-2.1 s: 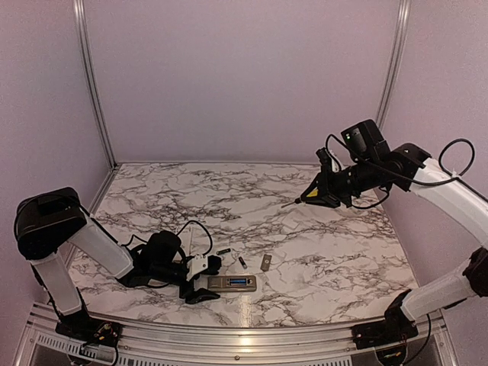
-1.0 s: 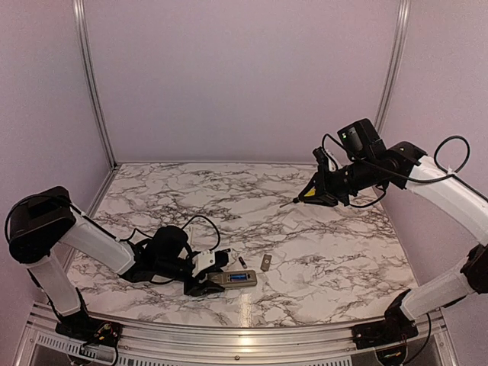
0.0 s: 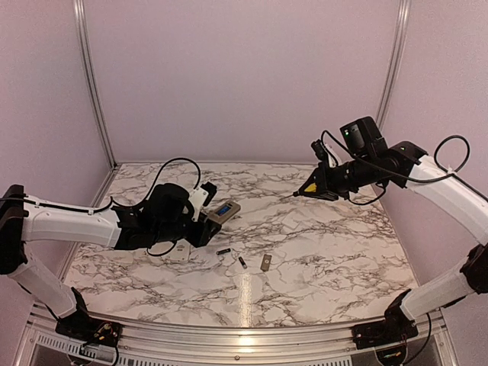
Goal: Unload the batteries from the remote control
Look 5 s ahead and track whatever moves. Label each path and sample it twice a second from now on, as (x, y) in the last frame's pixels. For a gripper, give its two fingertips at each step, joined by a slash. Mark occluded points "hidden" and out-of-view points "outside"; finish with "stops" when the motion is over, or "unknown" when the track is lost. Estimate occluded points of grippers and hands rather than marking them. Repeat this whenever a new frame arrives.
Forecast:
grey remote control: (221, 214) (222, 216) (224, 218) (225, 220) (226, 222) (228, 224) (229, 226) (230, 228) (232, 230) (233, 232) (234, 234)
yellow-handled screwdriver: (302, 191) (301, 194) (299, 196) (298, 199) (297, 201) (296, 203) (295, 206) (293, 208) (292, 211) (291, 213) (290, 215)
robot's left gripper: (207, 219)/(220, 227) (213, 226)/(223, 238) (227, 228)/(233, 245) (228, 222)/(233, 240) (235, 212)/(241, 231) (238, 213)/(244, 232) stops
robot's right gripper: (301, 192)/(303, 193) (296, 190)/(299, 190) (296, 194)/(298, 195) (291, 207)/(294, 207) (292, 204)/(295, 203) (290, 205)/(293, 204) (290, 208)/(293, 207) (289, 209)/(292, 209) (288, 210)/(291, 209) (289, 209)/(292, 209) (286, 213)/(289, 212)

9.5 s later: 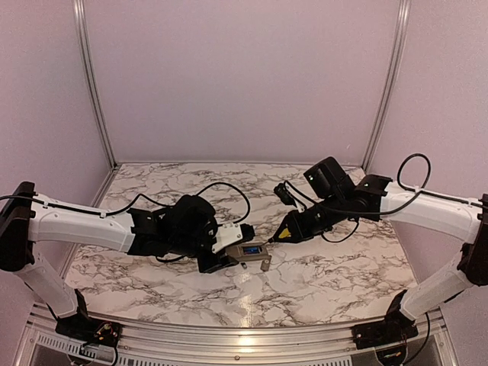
robot's right gripper: (273, 239)/(276, 238) (273, 240)/(276, 239) (273, 241)/(275, 240) (273, 242)/(275, 242) (261, 241)/(263, 241) (270, 232)/(272, 232) (285, 231)/(287, 231) (284, 233)/(286, 233) (283, 235)/(286, 235) stops

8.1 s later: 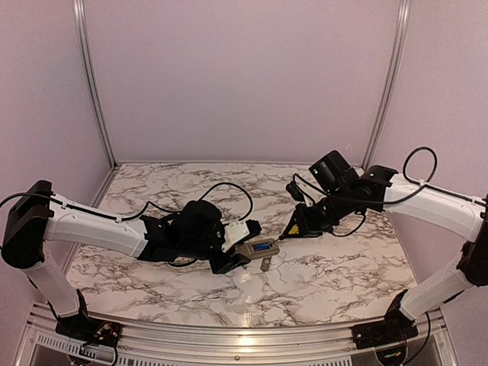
grey remote control: (256, 249) (253, 254) (250, 258) (248, 262) (255, 258) (263, 254) (262, 255) (261, 257) (261, 259) stops
yellow-handled screwdriver: (287, 234) (284, 238) (282, 241) (281, 244) (284, 238) (287, 231) (286, 233) (285, 236) (284, 238) (283, 240) (282, 242)
robot's left gripper: (243, 245)/(249, 261) (240, 248)/(247, 264) (237, 254)/(243, 270) (236, 257)/(241, 273) (253, 247)/(259, 264) (249, 249)/(255, 265) stops
robot's right gripper: (285, 235)/(288, 235) (279, 238)/(282, 238) (276, 244)/(279, 245) (274, 245)/(277, 246) (262, 236)/(264, 237) (287, 232)/(289, 232) (297, 229)/(300, 228) (298, 229)/(301, 229) (296, 233)/(299, 232) (295, 236)/(298, 235) (294, 238)/(297, 237)

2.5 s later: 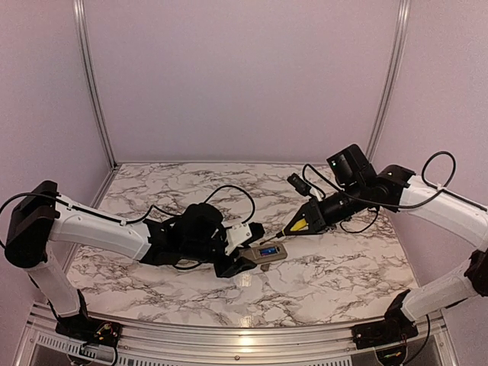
grey remote control: (263, 254) (262, 255) (261, 257) (261, 258) (260, 260) (259, 262) (258, 263) (257, 265) (256, 266) stops
yellow-handled screwdriver: (287, 231) (286, 233) (285, 235) (284, 238) (283, 240) (282, 242) (281, 244) (280, 247) (279, 249) (278, 251) (277, 253)
robot's left gripper: (249, 250)/(255, 266) (249, 249)/(255, 265) (250, 248)/(255, 265) (250, 248)/(255, 264) (249, 249)/(254, 266) (249, 249)/(254, 265) (246, 250)/(252, 266) (244, 253)/(249, 269) (238, 259)/(243, 275) (235, 261)/(239, 277) (243, 259)/(247, 276)
robot's right gripper: (286, 232)/(288, 232) (297, 228)/(299, 228) (298, 229)/(301, 229) (296, 232)/(299, 232) (295, 236)/(298, 235) (294, 238)/(297, 237) (290, 239)/(292, 238) (284, 243)/(287, 242) (279, 249)/(281, 249) (276, 251)/(278, 251) (262, 240)/(263, 241)

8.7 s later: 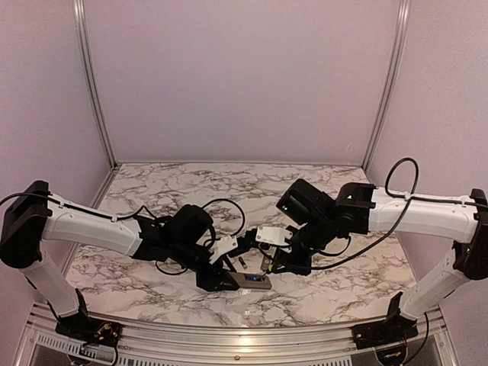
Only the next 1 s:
grey remote control: (249, 281) (242, 284) (235, 287)
yellow-handled screwdriver: (269, 270) (261, 274) (253, 277)
robot's left gripper: (235, 272)/(238, 286) (227, 279)/(230, 293) (223, 281)/(225, 294)
robot's right gripper: (273, 272)/(273, 268) (262, 281)/(263, 277) (256, 281)/(256, 277)

